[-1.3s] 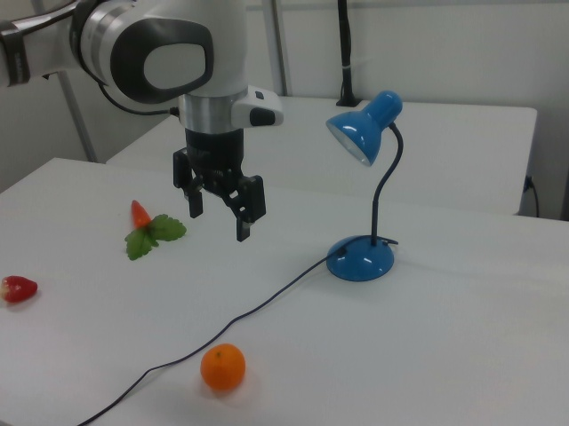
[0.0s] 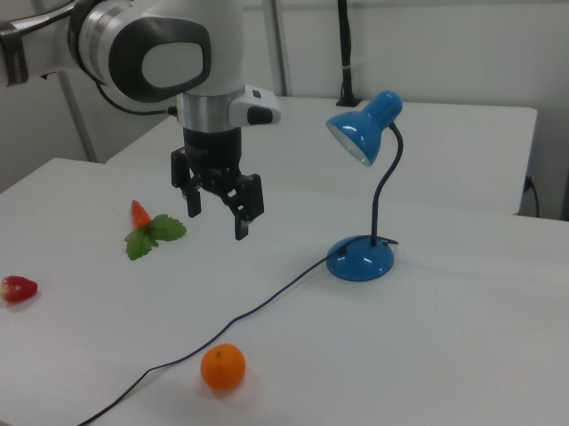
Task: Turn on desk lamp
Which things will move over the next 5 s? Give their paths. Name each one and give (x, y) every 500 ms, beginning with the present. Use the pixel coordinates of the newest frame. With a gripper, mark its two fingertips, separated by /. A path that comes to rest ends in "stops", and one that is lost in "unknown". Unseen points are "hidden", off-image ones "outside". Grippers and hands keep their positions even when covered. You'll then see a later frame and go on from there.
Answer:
gripper: (241, 236)/(198, 216) (238, 235)/(207, 221) (244, 225)/(240, 223) (278, 227)/(278, 226) (294, 237)/(294, 237) (319, 240)/(318, 240) (334, 245)/(334, 245) (350, 245)/(350, 245) (351, 251)/(351, 251) (347, 249)/(347, 249) (347, 248)/(347, 248)

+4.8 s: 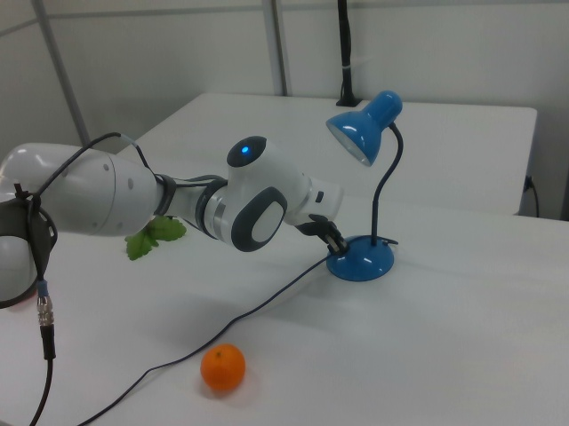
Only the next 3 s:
gripper: (346, 249)/(346, 249) (348, 248)/(348, 247) (348, 247)/(348, 247) (347, 227)/(346, 226) (316, 227)/(316, 227) (260, 234)/(255, 231) (232, 226)/(203, 215)

